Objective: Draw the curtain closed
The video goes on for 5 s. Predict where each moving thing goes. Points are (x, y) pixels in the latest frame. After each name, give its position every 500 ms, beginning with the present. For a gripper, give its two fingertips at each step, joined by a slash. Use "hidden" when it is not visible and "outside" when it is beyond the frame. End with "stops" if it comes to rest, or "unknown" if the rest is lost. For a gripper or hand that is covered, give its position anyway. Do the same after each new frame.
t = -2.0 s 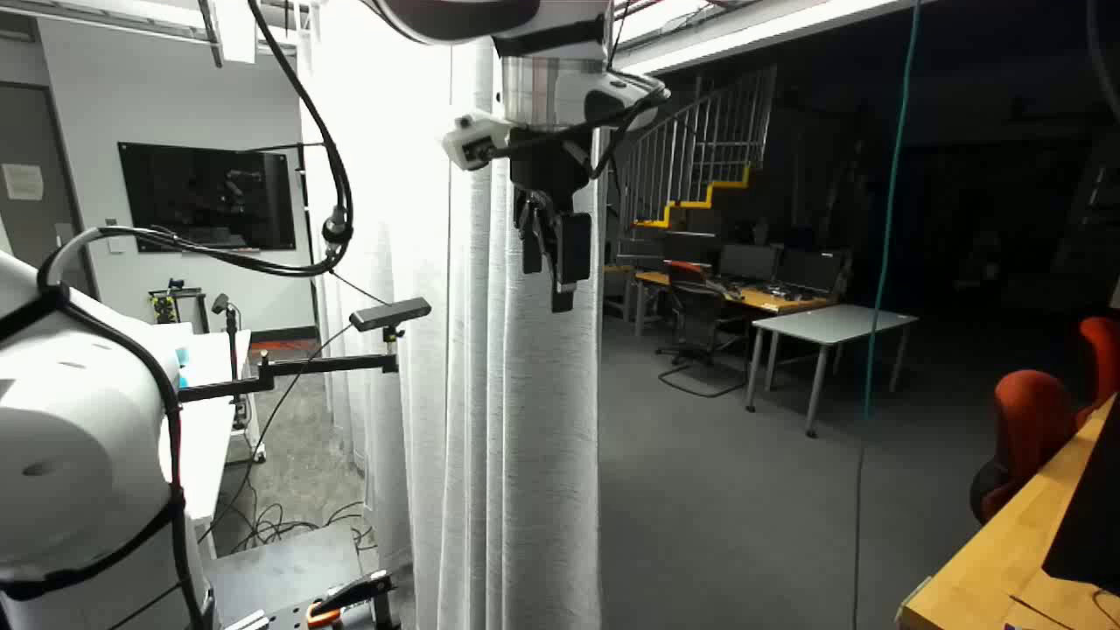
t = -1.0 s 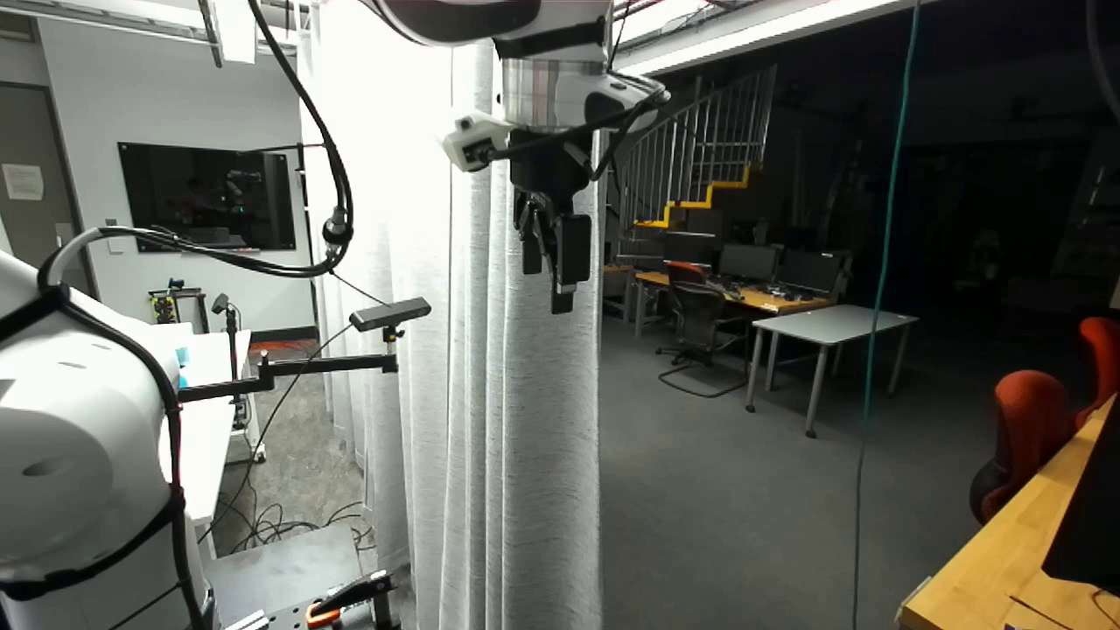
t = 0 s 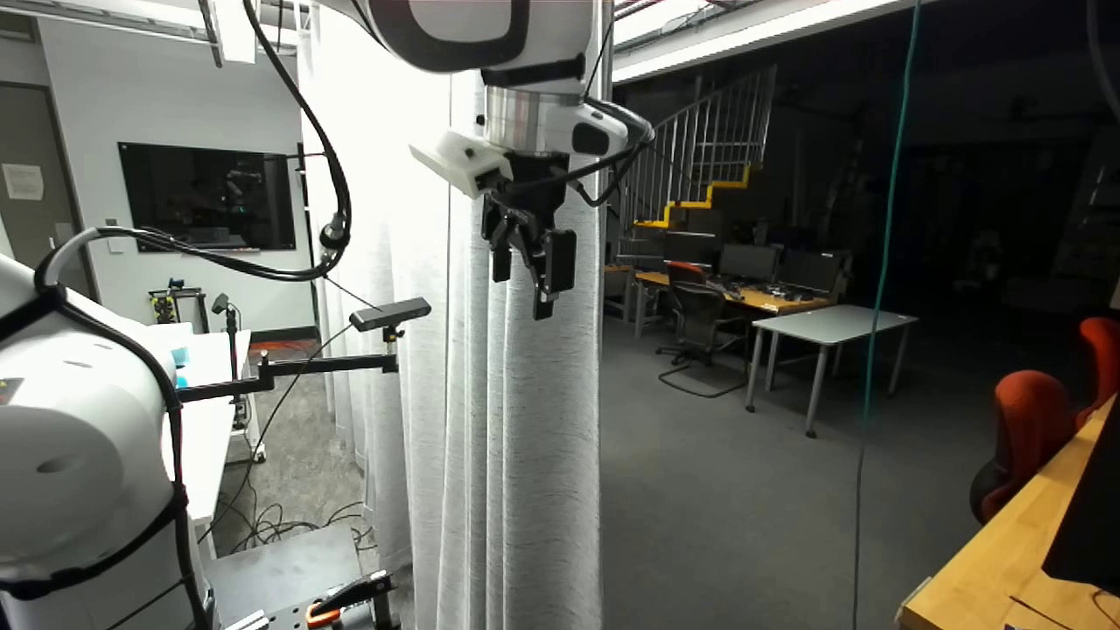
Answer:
light grey curtain: (481, 315) (481, 315) (481, 315) (481, 315) (481, 315) (481, 315) (481, 315) (485, 314) (491, 313) (496, 313) (509, 312)
gripper: (541, 316)/(503, 283) (497, 310)/(457, 273) (489, 288)/(447, 251) (497, 291)/(456, 255) (545, 285)/(506, 256) (531, 269)/(491, 244) (538, 242)/(497, 219) (570, 204)/(528, 182) (579, 178)/(555, 168) (585, 179)/(583, 178) (624, 178)/(622, 177)

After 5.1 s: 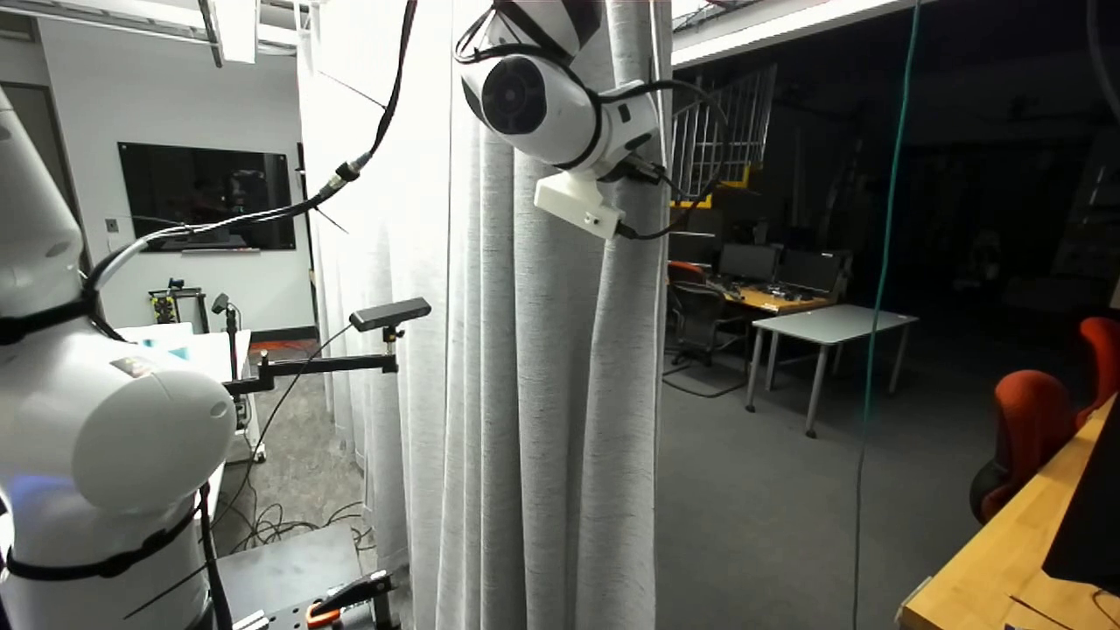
light grey curtain: (513, 311) (548, 307) (606, 309) (670, 312) (733, 315) (742, 315) (742, 315) (739, 314) (714, 306) (728, 308) (743, 315)
gripper: (643, 177)/(641, 176) (736, 159)/(734, 158) (842, 124)/(840, 123) (1084, 93)/(1079, 93) outside outside outside outside (1060, 165)/(1056, 165) outside outside

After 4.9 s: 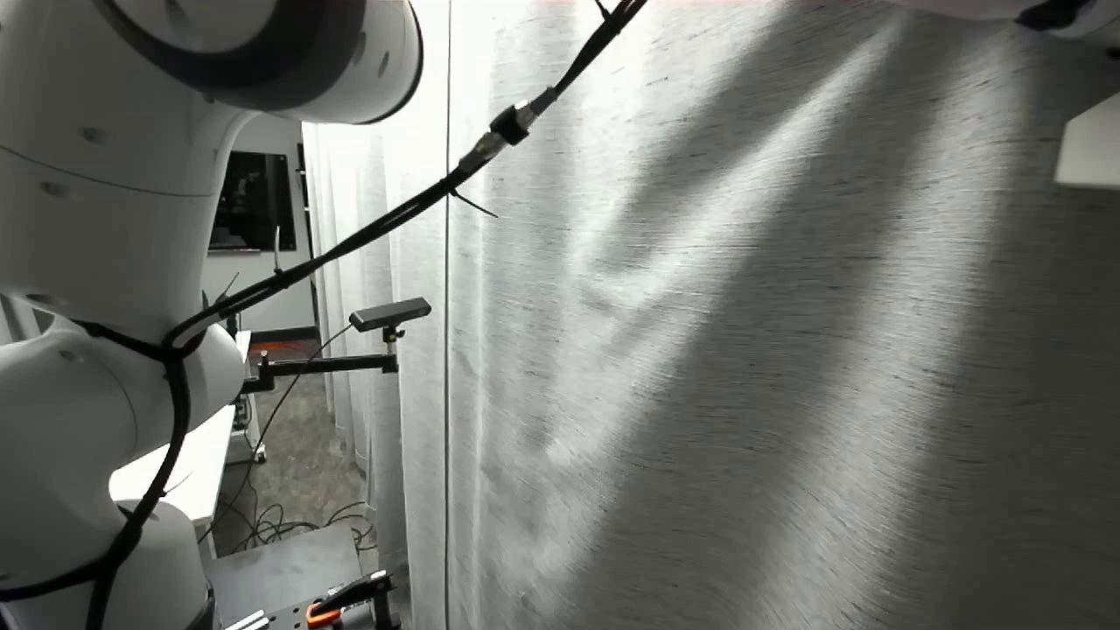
gripper: outside outside outside outside (1059, 174)/(1054, 175) outside outside outside outside outside outside

